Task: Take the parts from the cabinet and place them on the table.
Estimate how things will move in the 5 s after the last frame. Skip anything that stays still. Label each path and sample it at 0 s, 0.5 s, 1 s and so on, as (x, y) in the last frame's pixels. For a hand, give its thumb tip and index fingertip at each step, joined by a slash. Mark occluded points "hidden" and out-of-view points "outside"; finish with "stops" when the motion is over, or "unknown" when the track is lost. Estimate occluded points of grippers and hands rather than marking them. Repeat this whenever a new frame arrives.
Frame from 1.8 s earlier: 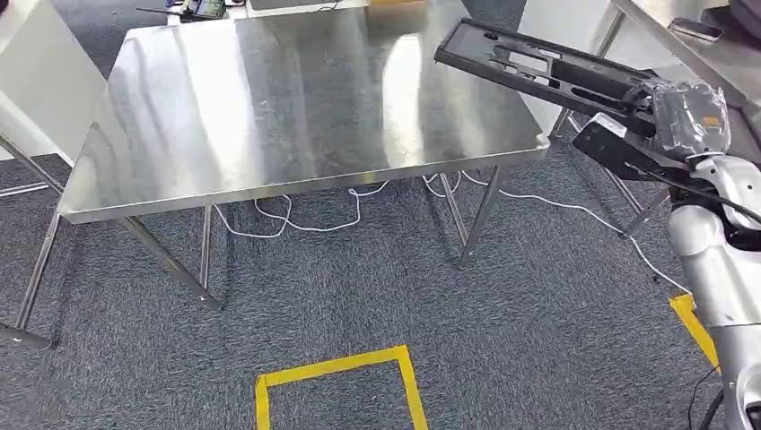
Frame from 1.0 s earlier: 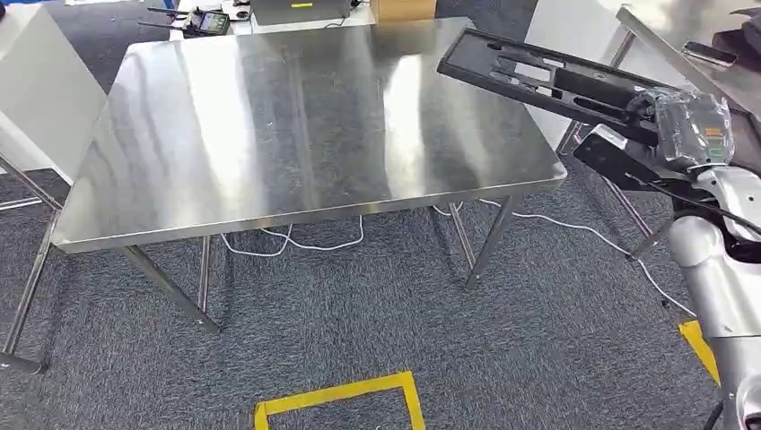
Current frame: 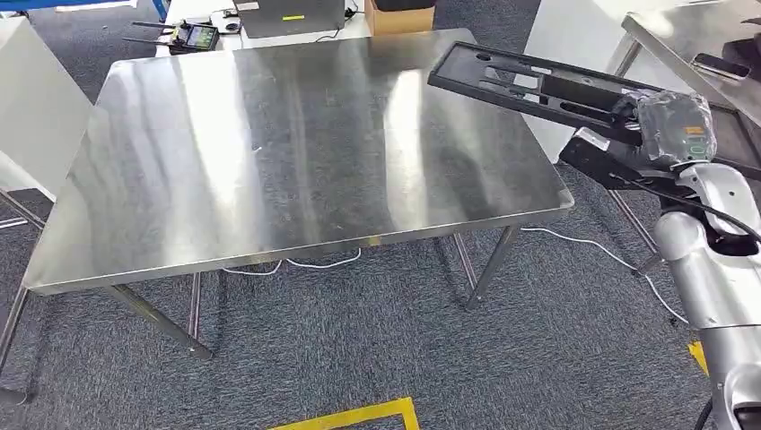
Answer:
long black plastic bracket: (598, 105) (556, 112) (517, 131) (426, 181) (425, 189) (461, 173) (453, 165) (448, 162) (448, 161) (455, 162) (424, 189)
five-fingered robot hand: (616, 125)/(616, 103) (574, 127)/(575, 107) (526, 146)/(526, 125) (433, 198)/(433, 178) (435, 204)/(434, 184) (472, 191)/(474, 171) (470, 185)/(471, 165) (466, 182)/(466, 162) (465, 180)/(465, 159) (470, 181)/(471, 160) (436, 199)/(441, 163)

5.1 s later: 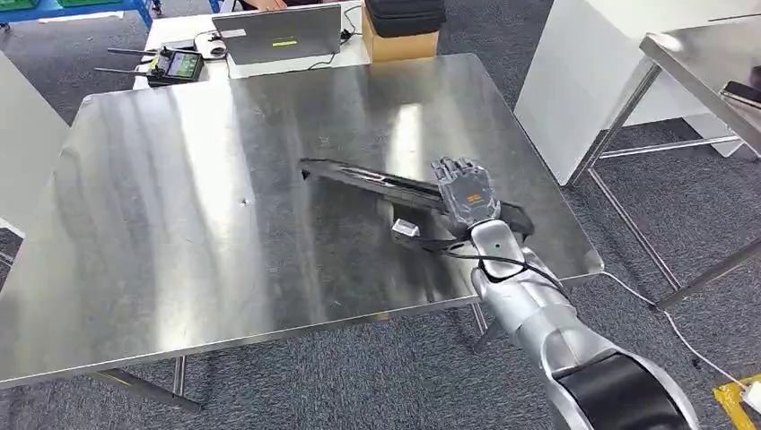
long black plastic bracket: (416, 196) (404, 209) (406, 211) (407, 213) (405, 214) (391, 203) (404, 181) (396, 160) (430, 139) (425, 111) (426, 87)
five-fingered robot hand: (428, 203)/(434, 164) (416, 215)/(421, 183) (434, 185)/(435, 147) (489, 219)/(507, 158) (551, 302)/(589, 219) (490, 310)/(506, 239) (478, 323)/(491, 252) (478, 323)/(489, 257) outside outside outside

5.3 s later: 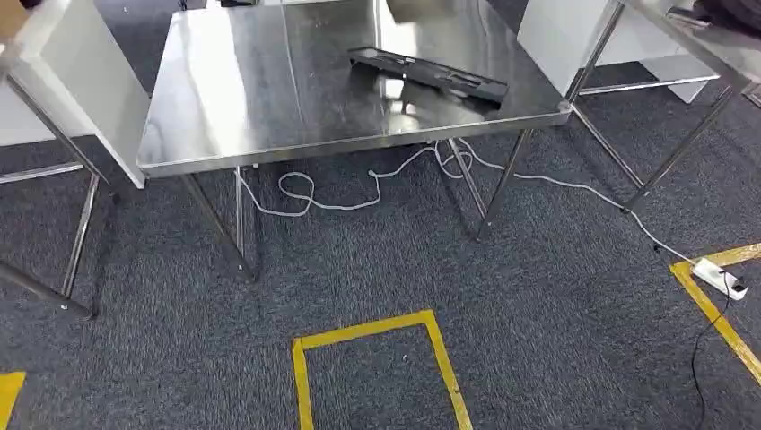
long black plastic bracket: (429, 75) (426, 71) (433, 67) (398, 64) (342, 62) (275, 69) (208, 78) (145, 89) (78, 112) (43, 133) (7, 154)
human hand on the left: outside outside outside outside (728, 321)/(727, 312) (677, 283)/(675, 277) (616, 240)/(613, 235) (565, 211)/(563, 206) (516, 192)/(514, 189) (470, 179)/(468, 176) (424, 166)/(422, 163)
human hand on the right: outside outside outside outside outside outside outside outside (710, 275)/(718, 276) (651, 237)/(658, 237) (592, 198)/(598, 197)

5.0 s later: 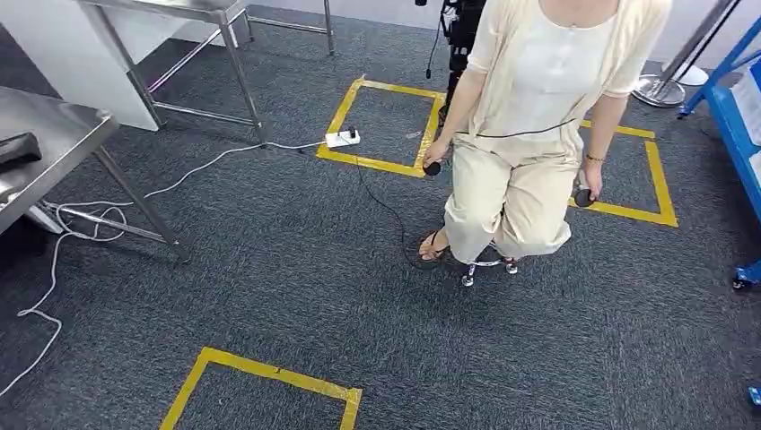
human hand on the left: (424, 166)/(422, 163) (389, 157)/(386, 154) (333, 159)/(328, 158) (293, 159)/(288, 158) (235, 176)/(231, 173) (189, 188)/(183, 185) (119, 222)/(111, 220) (72, 250)/(63, 248) (19, 288)/(9, 285) (8, 293)/(0, 291) (8, 291)/(0, 289)
human hand on the right: (592, 198)/(598, 197) (548, 171)/(553, 170) (489, 153)/(493, 153) (444, 139)/(448, 137) (384, 135)/(389, 133) (339, 132)/(344, 129) (272, 143)/(277, 141) (232, 152)/(237, 150) (185, 168)/(189, 165) (178, 169)/(182, 166) (178, 168)/(182, 166)

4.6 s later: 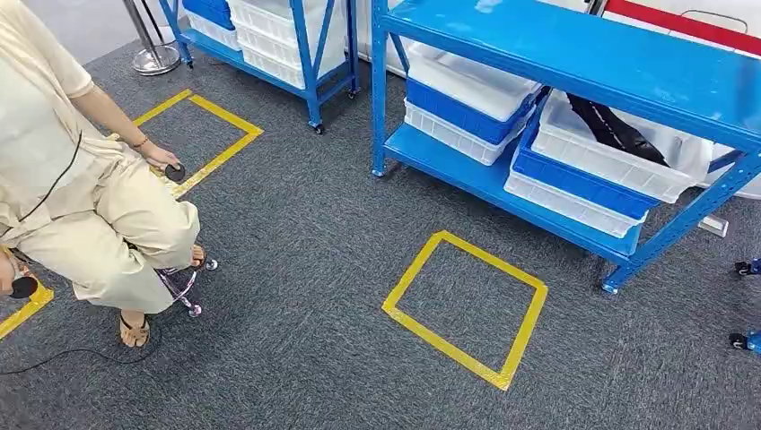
human hand on the right: (178, 167)/(182, 165) (178, 169)/(182, 166) (178, 167)/(182, 165) (178, 170)/(182, 167) (145, 190)/(149, 186) (124, 216)/(128, 213) (89, 259)/(93, 253) (75, 287)/(79, 280) (70, 299)/(73, 292) outside outside

